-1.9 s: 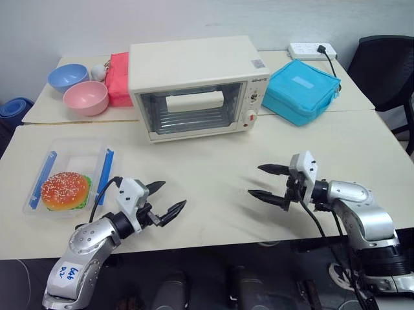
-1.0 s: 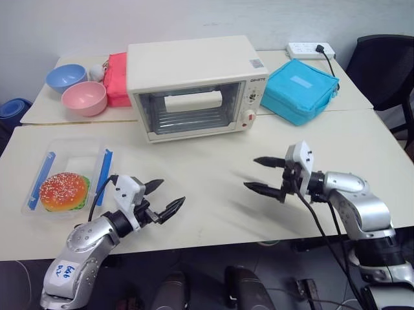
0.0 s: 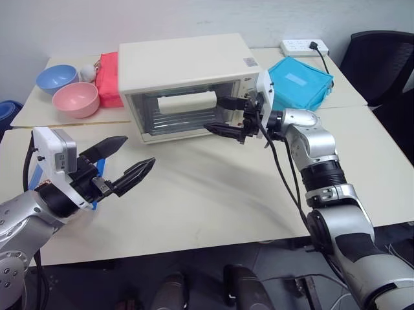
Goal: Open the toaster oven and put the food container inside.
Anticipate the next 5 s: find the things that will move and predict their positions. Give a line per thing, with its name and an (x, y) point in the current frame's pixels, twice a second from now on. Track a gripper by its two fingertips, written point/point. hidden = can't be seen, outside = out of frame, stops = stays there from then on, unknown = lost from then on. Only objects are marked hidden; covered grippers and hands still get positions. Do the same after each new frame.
glass toaster oven door with white handle: (186, 111) (187, 118) (186, 119) (186, 120) (189, 125) (195, 139) (201, 155) (197, 160) stops
left gripper: (127, 137)/(155, 158) (107, 105)/(136, 119) (129, 94)/(133, 96) (136, 88)/(140, 91) (143, 104)/(146, 108) (157, 134)/(160, 137) (165, 163)/(170, 167) (141, 163)/(155, 170) (69, 231)/(98, 227) (49, 209)/(47, 216) (61, 202)/(57, 211)
right gripper: (215, 101)/(203, 126) (215, 112)/(202, 136) (215, 114)/(201, 139) (215, 116)/(202, 142) (217, 122)/(204, 147) (261, 148)/(253, 175) (272, 148)/(263, 176) (260, 140)/(254, 169) (241, 140)/(241, 169) (239, 141)/(239, 171) (245, 144)/(241, 173)

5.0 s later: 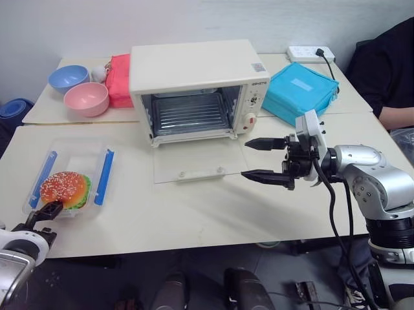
clear food container with blue clips: (69, 178) (61, 178) (65, 180) (67, 181) (63, 181) (78, 171) (116, 162) (158, 150) (192, 149) (196, 150) (196, 150)
toy sesame hamburger: (65, 191) (54, 191) (55, 192) (56, 193) (50, 194) (64, 185) (100, 170) (139, 154) (176, 149) stops
left gripper: (61, 202)/(57, 211) (49, 205)/(45, 212) (40, 206)/(38, 212) (38, 206)/(36, 211) (32, 202)/(32, 207) (53, 188)/(53, 193) (84, 171)/(84, 176) (120, 152)/(120, 157) (154, 138)/(155, 143) (134, 101)/(138, 110) (170, 158)/(173, 162)
right gripper: (245, 144)/(241, 173) (245, 143)/(240, 172) (245, 142)/(241, 171) (245, 144)/(240, 173) (247, 143)/(241, 171) (250, 142)/(243, 170) (254, 141)/(246, 169) (259, 140)/(250, 168) (263, 141)/(252, 167) (266, 143)/(256, 169) (237, 169)/(233, 178)

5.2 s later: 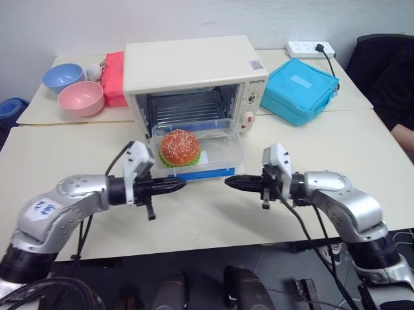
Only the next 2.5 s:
glass toaster oven door with white handle: (197, 160) (197, 160) (197, 160) (197, 160) (192, 148) (186, 119)
clear food container with blue clips: (196, 150) (191, 116) (186, 107) (184, 110) stops
toy sesame hamburger: (179, 149) (173, 114) (170, 104) stops
left gripper: (184, 181)/(186, 183) (184, 133)/(185, 135) (156, 127)/(161, 134) (107, 144)/(118, 163) (93, 141)/(107, 170) (85, 136)/(100, 169)
right gripper: (225, 180)/(224, 182) (210, 132)/(210, 135) (221, 140)/(220, 142) (245, 178)/(245, 180) (241, 155)/(241, 157) (249, 114)/(248, 117)

